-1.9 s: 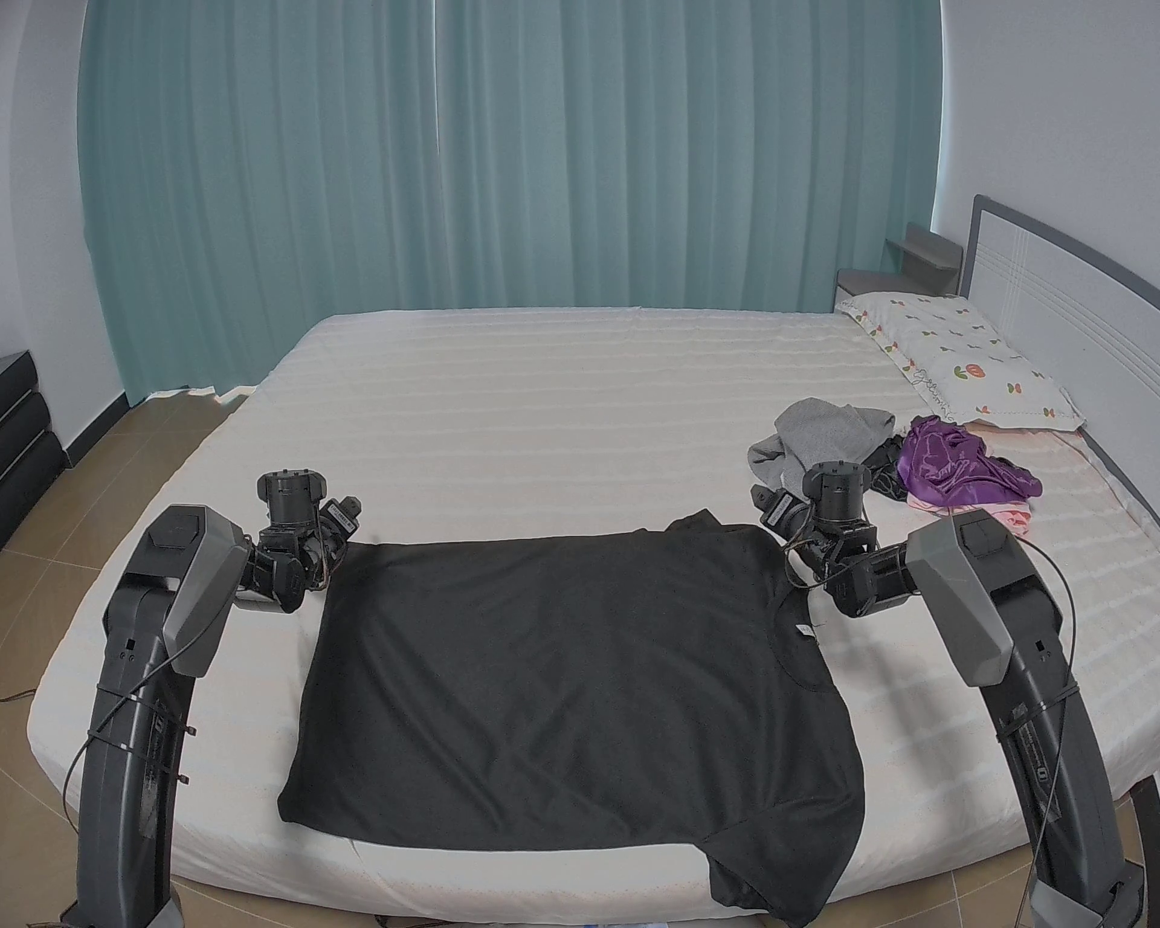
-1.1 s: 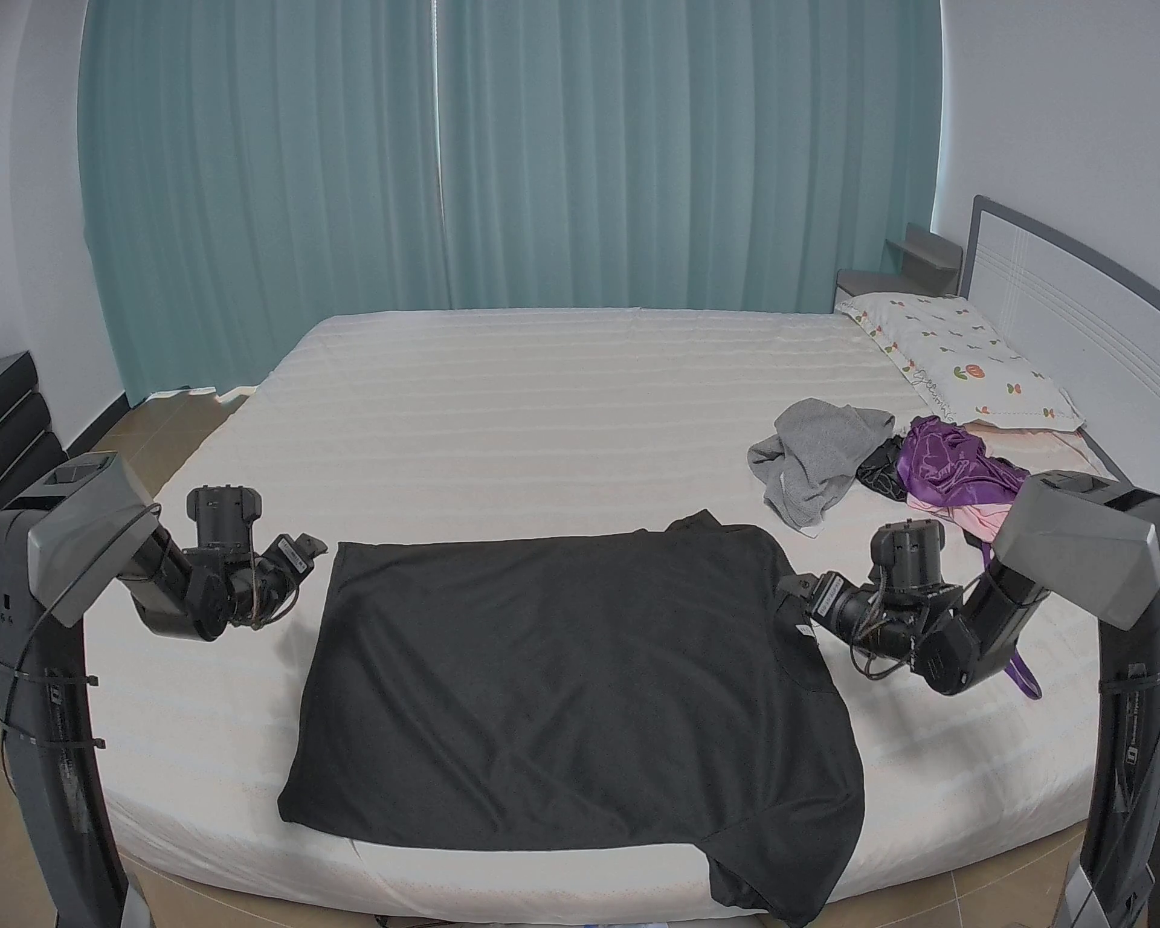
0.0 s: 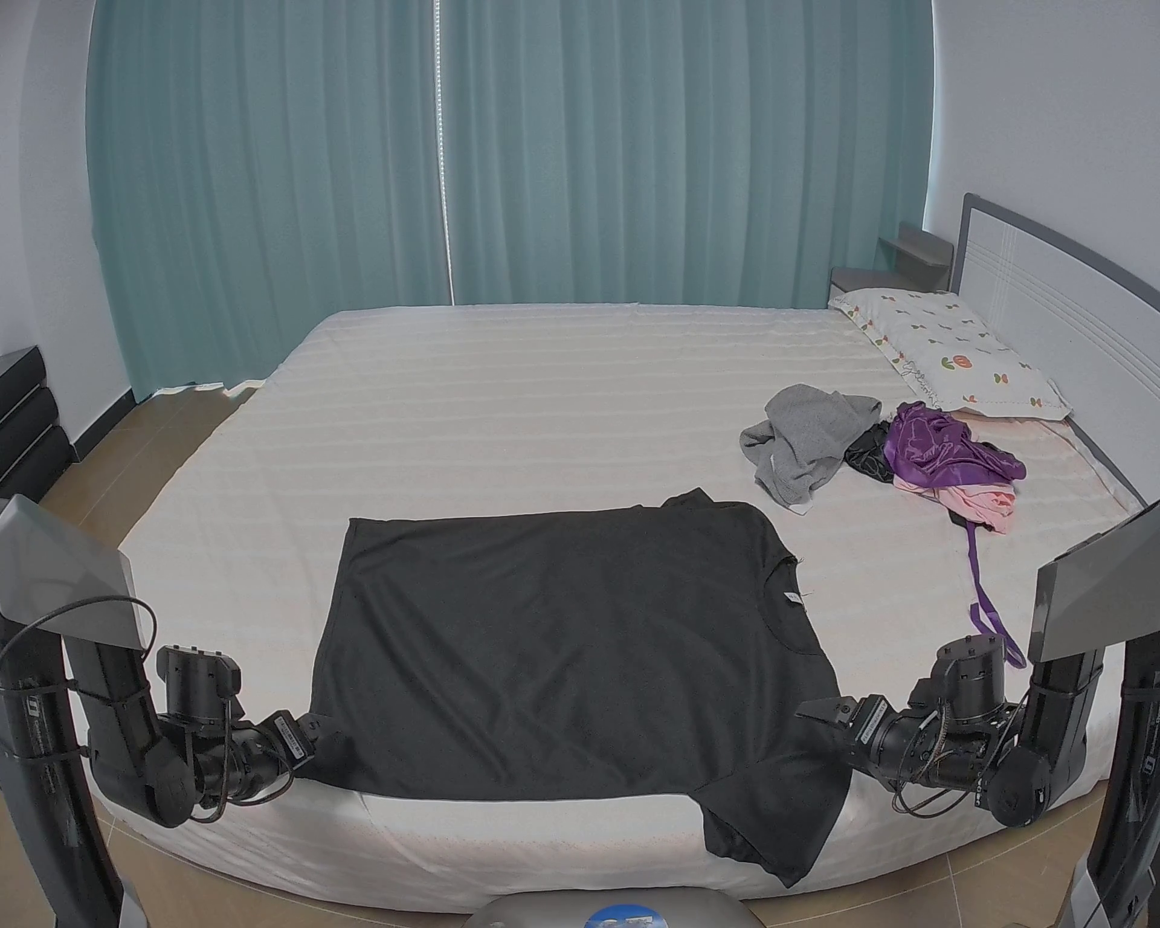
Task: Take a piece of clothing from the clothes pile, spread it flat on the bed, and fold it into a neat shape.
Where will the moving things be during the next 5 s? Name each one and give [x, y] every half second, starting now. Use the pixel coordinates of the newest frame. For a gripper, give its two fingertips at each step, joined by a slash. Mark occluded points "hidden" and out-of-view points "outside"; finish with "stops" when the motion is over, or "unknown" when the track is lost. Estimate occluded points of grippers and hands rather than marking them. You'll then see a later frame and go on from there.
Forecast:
robot's left gripper: [278, 765]/[335, 727] [301, 759]/[317, 750] [290, 770]/[294, 769] [285, 767]/[288, 765] [274, 782]/[334, 752] [285, 778]/[347, 750] [310, 771]/[328, 763] [305, 762]/[309, 760] stops
robot's right gripper: [802, 710]/[846, 757] [801, 716]/[845, 762] [801, 719]/[845, 764] [801, 719]/[846, 765] [801, 720]/[846, 765] [801, 719]/[845, 764] [801, 719]/[846, 764] [802, 724]/[851, 764] [807, 719]/[852, 750] [834, 702]/[837, 705] [828, 680]/[830, 683]

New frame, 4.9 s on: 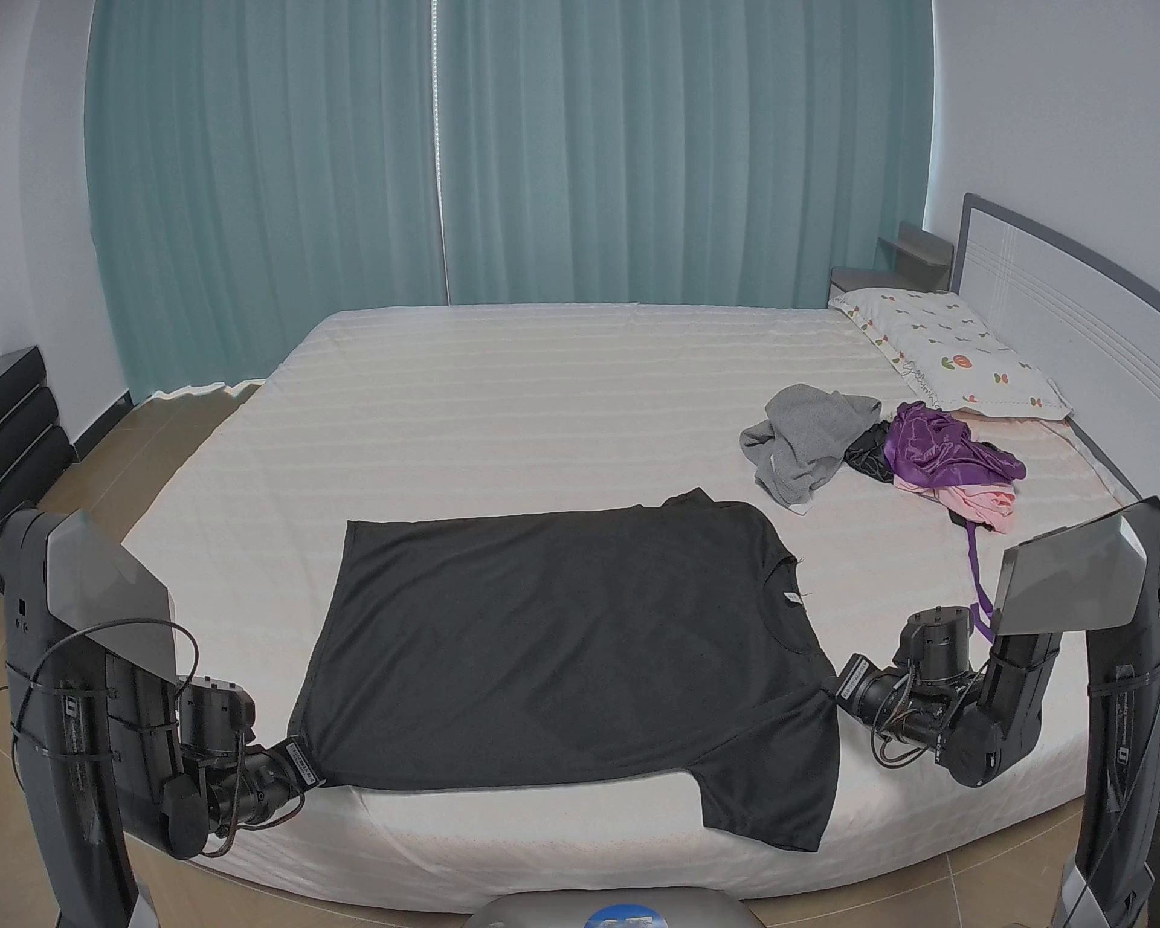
black T-shirt: [582, 652] [580, 649] [580, 649] [580, 649] [580, 649] [581, 651] [583, 654] [584, 657] [584, 660] [581, 680] [580, 701]
robot's left gripper: [309, 767]/[313, 765] [309, 767]/[313, 765] [309, 767]/[313, 765] [309, 767]/[313, 765] [309, 767]/[313, 765] [309, 767]/[313, 765] [303, 763]/[306, 761] [286, 760]/[290, 758] [283, 764]/[287, 762] [275, 778]/[279, 777] [267, 813]/[272, 813]
robot's right gripper: [829, 683]/[831, 685] [809, 654]/[849, 688] [808, 723]/[859, 746] [789, 749]/[842, 764] [785, 747]/[832, 758] [819, 751]/[822, 752] [842, 755]/[844, 756] [865, 752]/[868, 754] [880, 763]/[882, 763] [891, 789]/[893, 789] [898, 805]/[900, 805]

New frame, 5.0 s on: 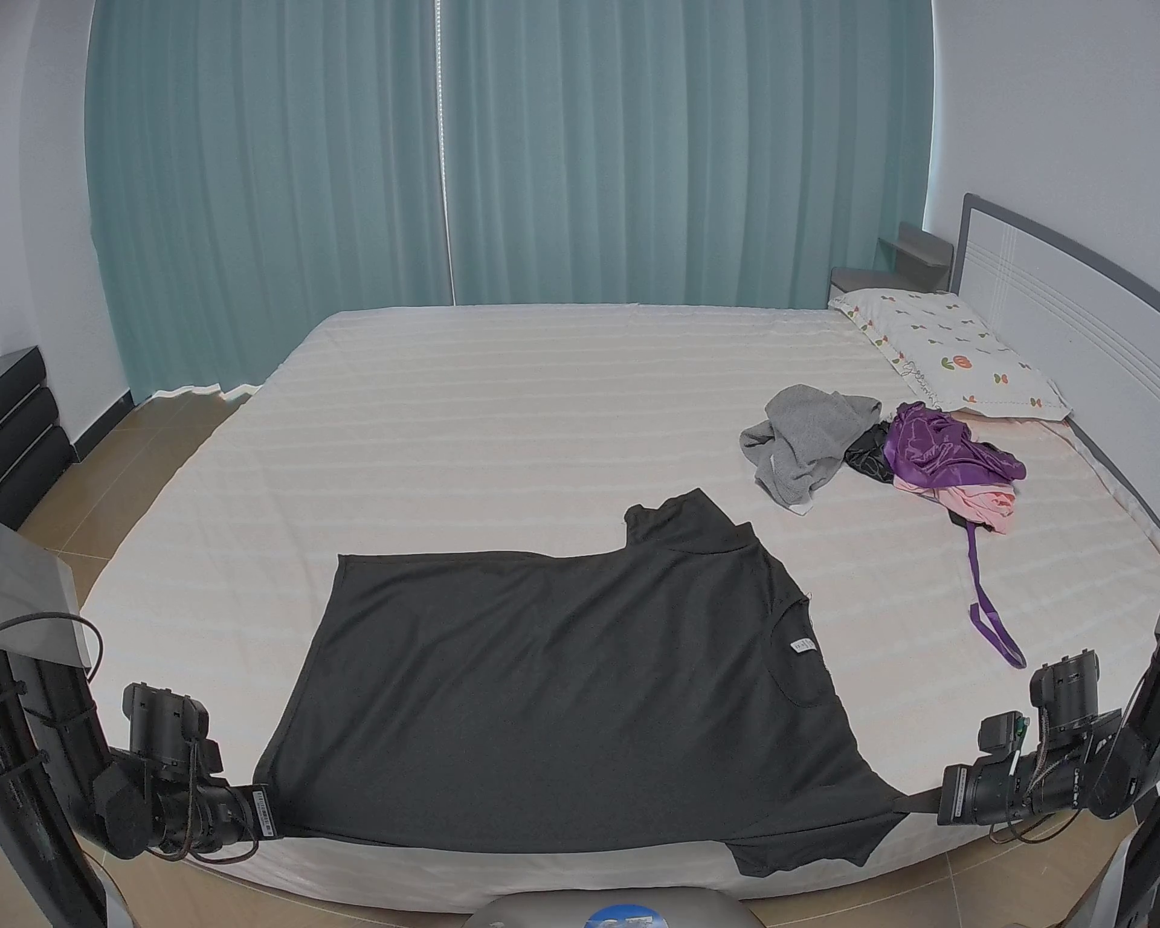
black T-shirt: [580, 701] [577, 717] [574, 731] [573, 716] [573, 695] stops
robot's left gripper: [267, 813]/[272, 813] [260, 835]/[265, 835] [255, 854]/[260, 854] [254, 826]/[259, 827] [256, 748]/[260, 748] [255, 764]/[260, 763] [268, 738]/[272, 737] [271, 734]/[276, 733] [253, 762]/[258, 761] [263, 732]/[268, 731] [288, 707]/[293, 706]
robot's right gripper: [898, 805]/[900, 805] [909, 816]/[912, 816] [916, 824]/[919, 824] [918, 805]/[920, 805] [909, 735]/[912, 735] [909, 740]/[912, 740] [891, 708]/[894, 709] [880, 694]/[883, 695] [899, 721]/[902, 721] [885, 697]/[888, 698] [854, 679]/[858, 680]

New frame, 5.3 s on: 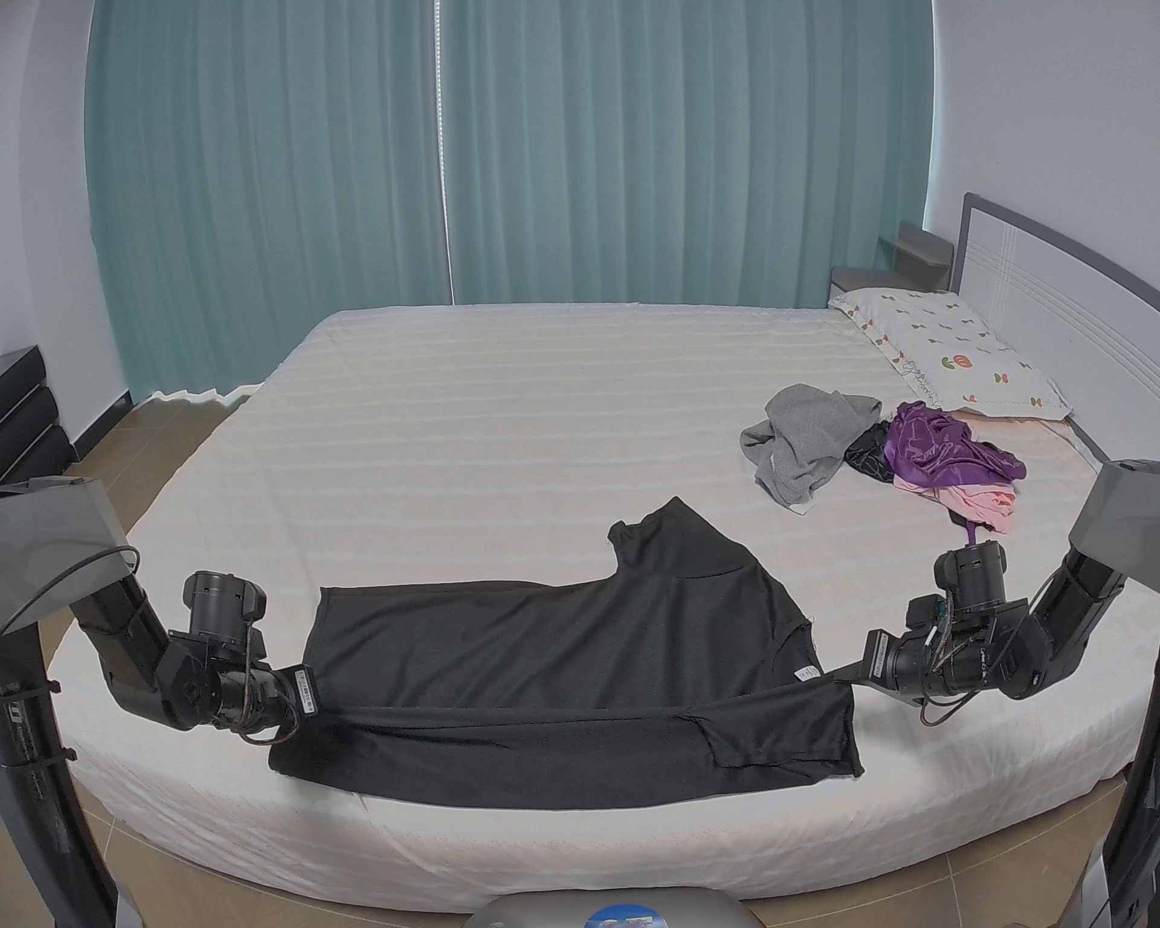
robot's left gripper: [303, 705]/[307, 703] [288, 718]/[355, 698] [271, 699]/[333, 660] [280, 726]/[341, 684] [295, 751]/[361, 715] [307, 761]/[375, 727] [309, 733]/[373, 696] [301, 681]/[347, 623] [289, 692]/[336, 638] [293, 711]/[346, 664] [301, 708]/[342, 677]
robot's right gripper: [840, 676]/[843, 677] [805, 666]/[857, 697] [817, 652]/[858, 698] [819, 680]/[858, 726] [819, 686]/[856, 734] stops

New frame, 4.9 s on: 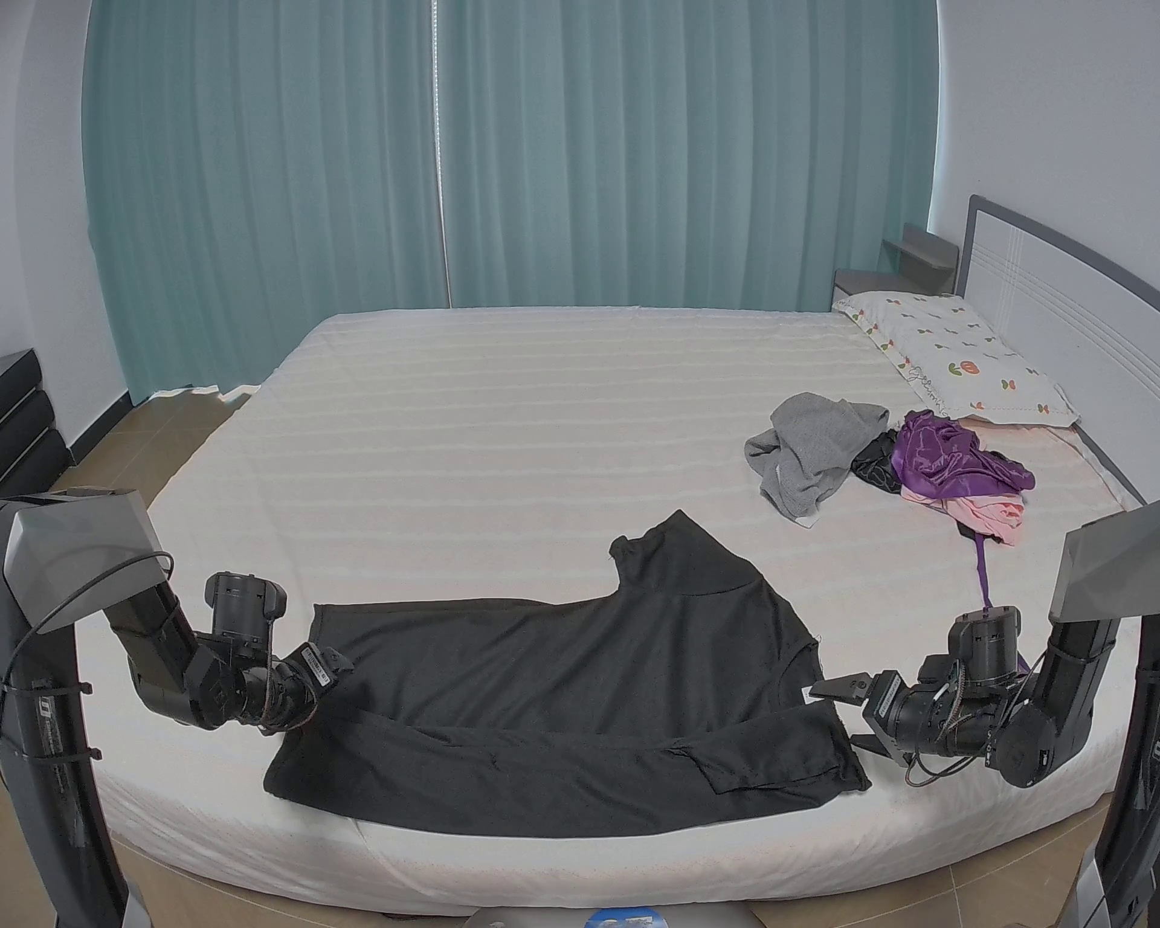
robot's left gripper: [295, 711]/[348, 669] [307, 704]/[310, 701] [291, 692]/[294, 689] [290, 692]/[293, 688] [291, 692]/[294, 689] [288, 697]/[292, 694] [274, 712]/[278, 709] [255, 719]/[259, 716] [249, 744]/[253, 742] [251, 747]/[255, 744] [255, 710]/[259, 708]
robot's right gripper: [814, 691]/[853, 738] [810, 683]/[850, 729] [797, 659]/[844, 692] [776, 687]/[826, 710] [783, 709]/[822, 722] [816, 716]/[819, 716] [840, 712]/[843, 713] [860, 716]/[863, 717] [865, 730]/[868, 730] [871, 749]/[873, 749] [861, 709]/[864, 710]

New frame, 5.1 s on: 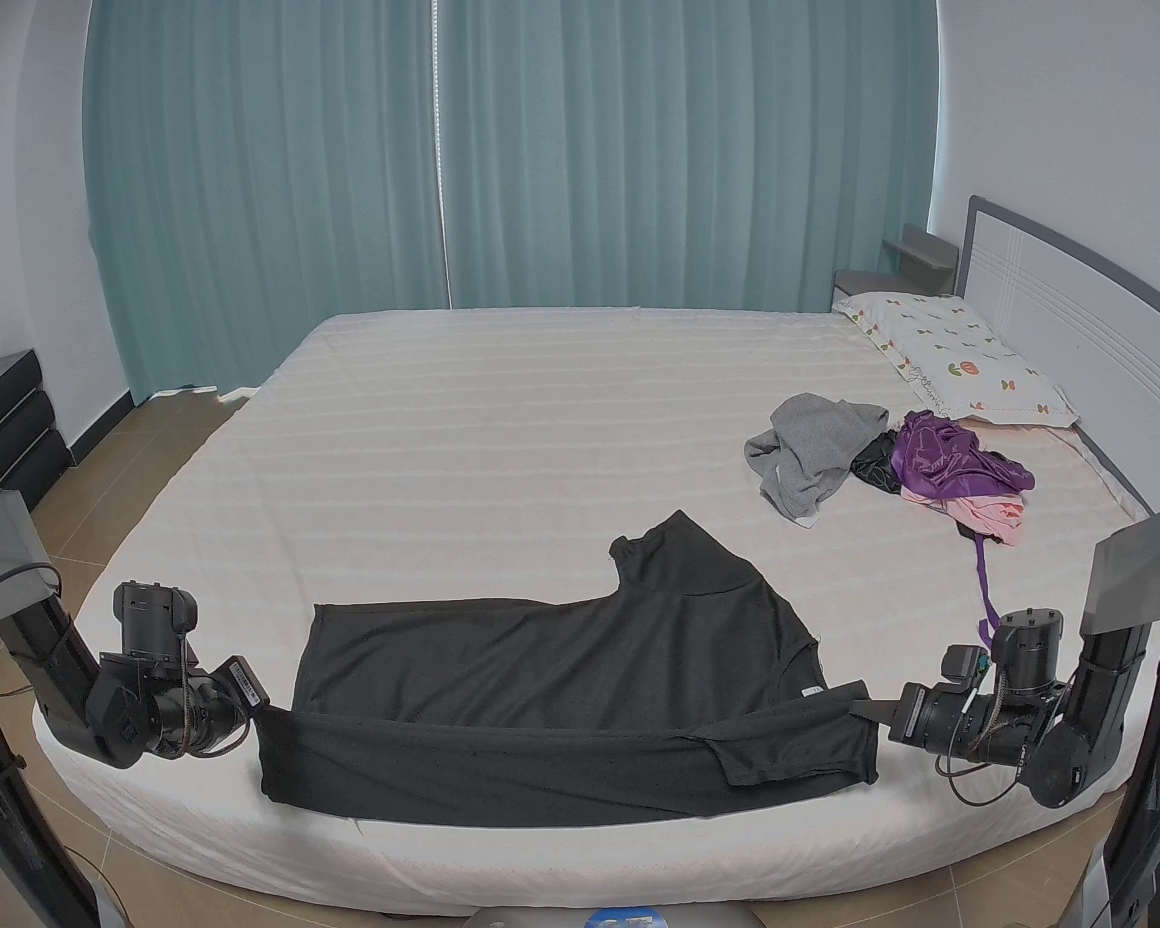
robot's left gripper: [255, 705]/[259, 702] [267, 706]/[271, 703] [266, 717]/[270, 714] [271, 709]/[275, 706] [282, 714]/[285, 711] [294, 719]/[297, 716] [285, 729]/[310, 712] [270, 736]/[325, 693] [262, 716]/[310, 663] [264, 713]/[311, 659] [284, 636]/[329, 582]
robot's right gripper: [856, 707]/[858, 707] [846, 683]/[848, 684] [859, 690]/[862, 692] [849, 684]/[852, 685] [834, 686]/[837, 687] [824, 694]/[826, 695] [819, 700]/[822, 701] [801, 682]/[847, 703] [818, 666]/[853, 705] [815, 675]/[850, 714] [811, 681]/[847, 720]

